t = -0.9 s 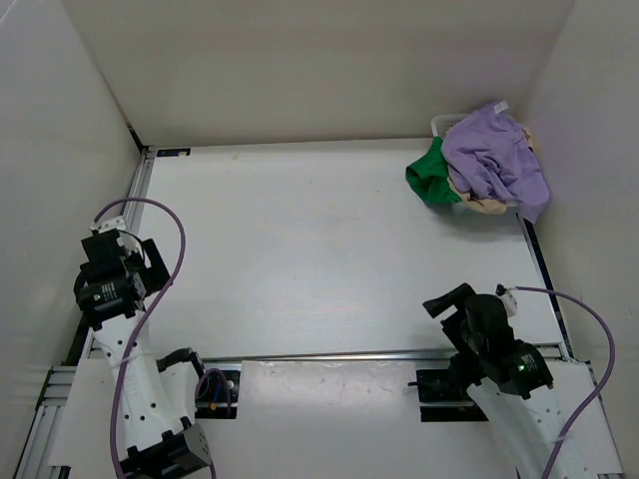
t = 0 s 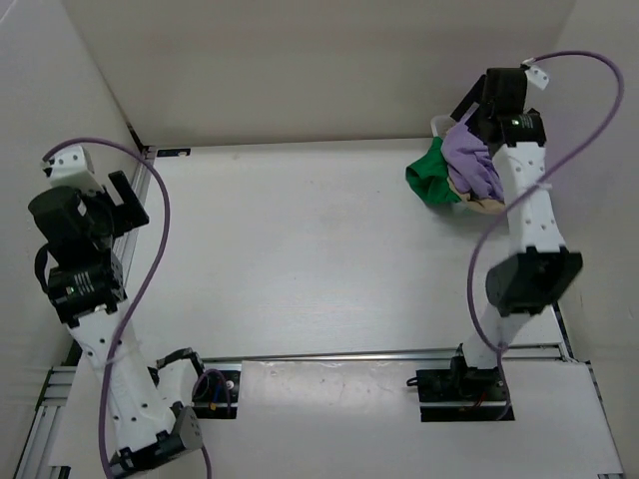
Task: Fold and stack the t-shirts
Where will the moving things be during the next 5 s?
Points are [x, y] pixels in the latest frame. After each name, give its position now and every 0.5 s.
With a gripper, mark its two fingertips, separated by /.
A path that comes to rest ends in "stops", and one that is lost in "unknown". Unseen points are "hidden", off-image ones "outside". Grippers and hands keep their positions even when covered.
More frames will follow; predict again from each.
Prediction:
purple t-shirt: [495, 159] [495, 160] [489, 145] [385, 204] [330, 246] [313, 262] [313, 262] [312, 262] [312, 261] [321, 208] [323, 199]
robot's left gripper: [90, 211]/[133, 198] [105, 189]/[141, 177] [121, 221]/[158, 210] [128, 223]/[165, 213] [159, 243]/[193, 236] [273, 265]/[297, 286] [348, 281]/[365, 307] [356, 300]/[356, 300] [302, 227]/[302, 227] [176, 145]/[176, 145] [125, 144]/[125, 144]
robot's right gripper: [464, 115]/[495, 137] [471, 156]/[472, 157] [502, 103]/[502, 103] [416, 83]/[416, 83] [336, 202]/[365, 208] [386, 247]/[402, 253] [389, 234]/[410, 245] [399, 238]/[405, 242] [406, 233]/[406, 233] [482, 153]/[482, 153] [543, 144]/[543, 144]

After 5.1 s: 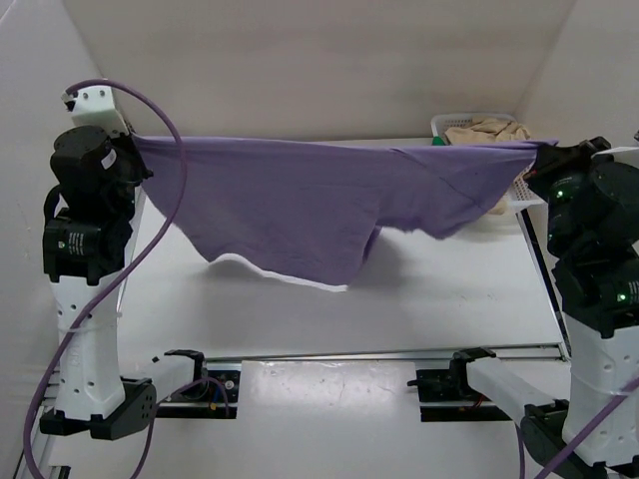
purple t-shirt: [323, 200] [318, 193] [308, 164] [313, 119] [315, 167] [307, 256] [304, 263] [299, 264] [297, 262] stops
robot's left gripper: [124, 144]/[124, 144] [121, 112]/[121, 112] [159, 88]/[159, 88] [135, 44]/[135, 44] [178, 204]/[178, 204] [183, 301]/[183, 301] [165, 307]/[165, 307] [162, 303]/[162, 303] [164, 303]/[164, 303] [154, 306]/[165, 303] [130, 300]/[164, 289]
robot's right gripper: [546, 145]/[546, 145] [551, 117]/[551, 117] [452, 58]/[452, 58] [494, 8]/[494, 8] [423, 213]/[423, 213] [404, 312]/[404, 312] [409, 283]/[409, 283] [400, 256]/[400, 256] [389, 244]/[389, 244] [388, 240]/[390, 240] [394, 244]/[422, 248]

